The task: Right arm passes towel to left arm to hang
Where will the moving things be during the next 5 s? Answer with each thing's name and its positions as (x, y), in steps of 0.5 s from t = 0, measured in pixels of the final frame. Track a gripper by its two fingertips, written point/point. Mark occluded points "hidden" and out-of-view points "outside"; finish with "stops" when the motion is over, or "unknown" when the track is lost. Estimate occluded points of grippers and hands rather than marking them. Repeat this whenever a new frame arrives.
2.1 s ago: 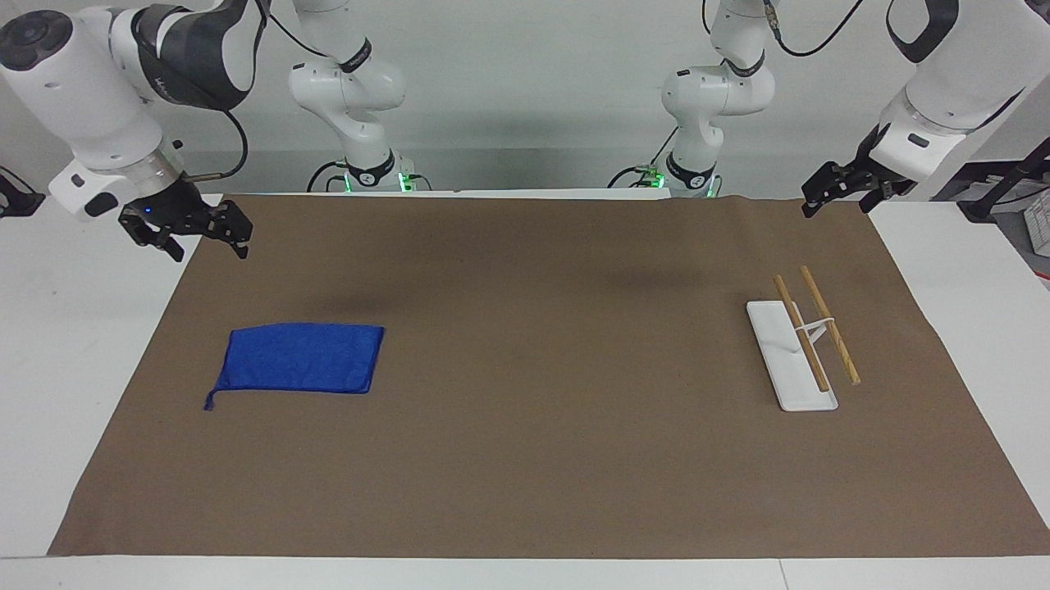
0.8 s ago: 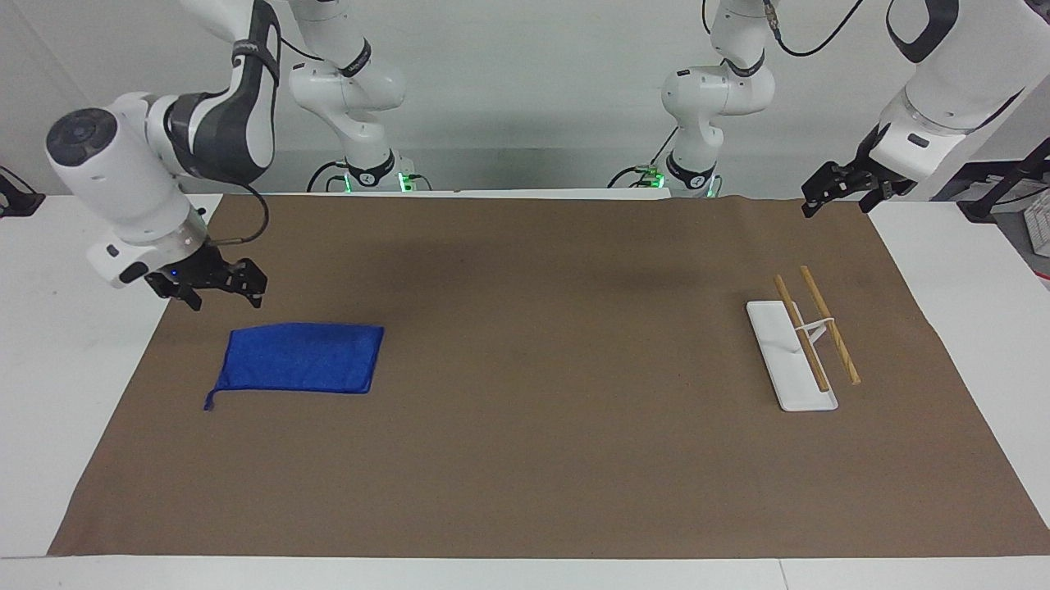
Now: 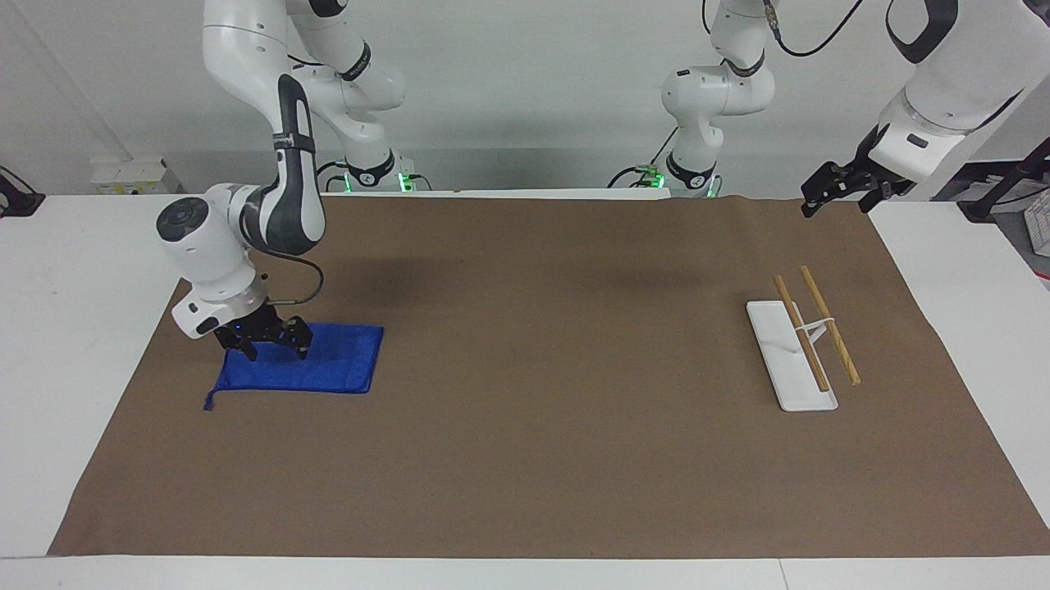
blue towel: (300, 357) (301, 358) (302, 360) (310, 355) (352, 339) (439, 308) (549, 264) (647, 228) (688, 214) (700, 207) (700, 208)
robot's left gripper: (809, 212)/(862, 207) (808, 212)/(861, 207) (808, 212)/(861, 207) (808, 212)/(861, 207) (810, 213)/(862, 207) (793, 225)/(824, 203) (774, 250)/(777, 219) (755, 259)/(740, 223) (733, 263)/(720, 231) (724, 260)/(717, 241) (720, 249)/(720, 249)
robot's right gripper: (256, 358)/(303, 356) (268, 366)/(312, 363) (279, 367)/(304, 365) (287, 366)/(291, 366) (326, 340)/(330, 341) (413, 309)/(416, 312) (523, 260)/(526, 263) (632, 221)/(635, 223) (674, 200)/(678, 202) (685, 195)/(689, 196) (686, 195)/(689, 196)

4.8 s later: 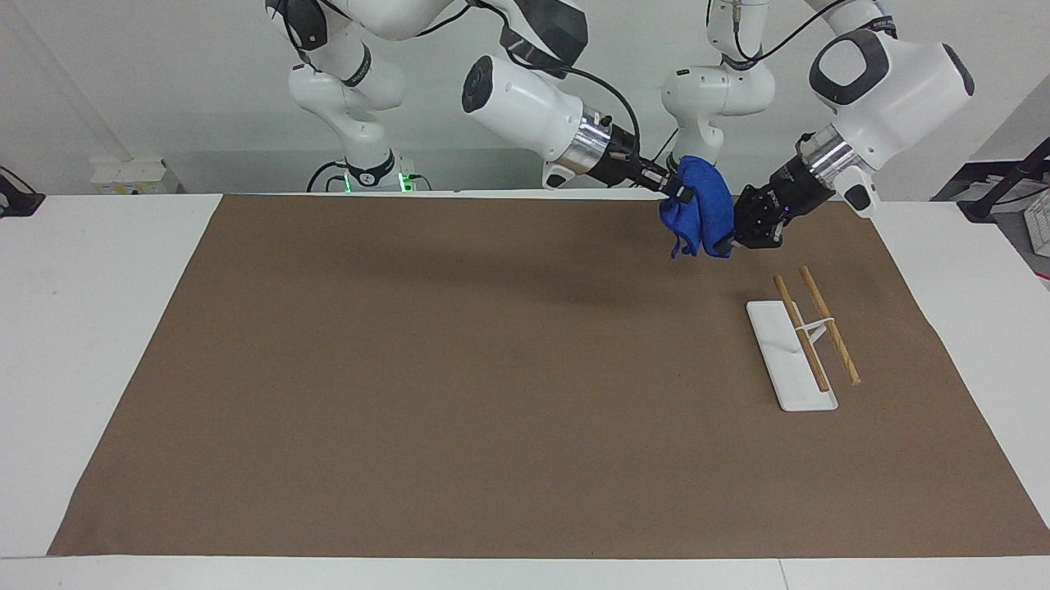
blue towel: (699, 208) (702, 211) (728, 274) (714, 279) (754, 315) (778, 327) (793, 336) (816, 333) (835, 335) stops
robot's left gripper: (719, 250)/(719, 249) (724, 249)/(724, 248) (725, 249)/(725, 248) (762, 265)/(762, 265) (790, 291)/(789, 290) (819, 310)/(818, 310) (838, 318)/(837, 317) (874, 315)/(873, 314) (904, 313)/(903, 313) (923, 311)/(922, 311) (919, 312)/(918, 311)
robot's right gripper: (686, 195)/(689, 196) (686, 195)/(689, 196) (673, 187)/(699, 198) (639, 209)/(682, 211) (553, 253)/(604, 251) (445, 285)/(499, 280) (347, 306)/(404, 295) (228, 291)/(287, 292) (237, 265)/(297, 267) (250, 266)/(310, 266) (254, 266)/(314, 265)

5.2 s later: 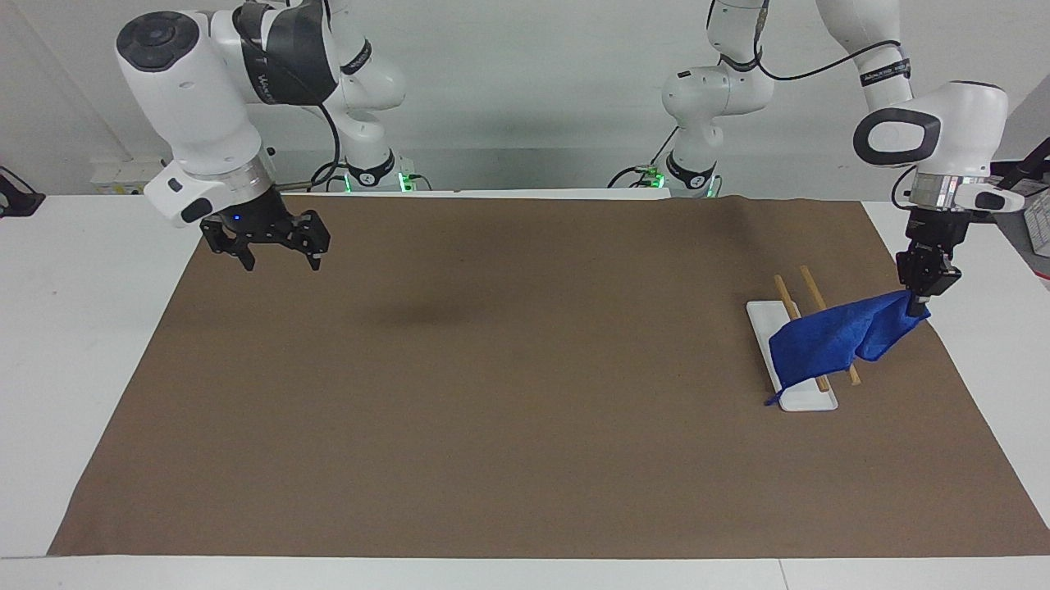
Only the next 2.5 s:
blue towel: (840, 338) (825, 341) (811, 346) stops
robot's left gripper: (917, 313)/(916, 313) (903, 315)/(902, 314) (924, 315)/(908, 302) (966, 259)/(970, 234) (872, 229)/(904, 208) (819, 211)/(867, 201)
robot's right gripper: (254, 266)/(315, 265) (256, 266)/(316, 265) (256, 266)/(317, 265) (255, 266)/(316, 265) (243, 260)/(304, 261) (231, 260)/(291, 262)

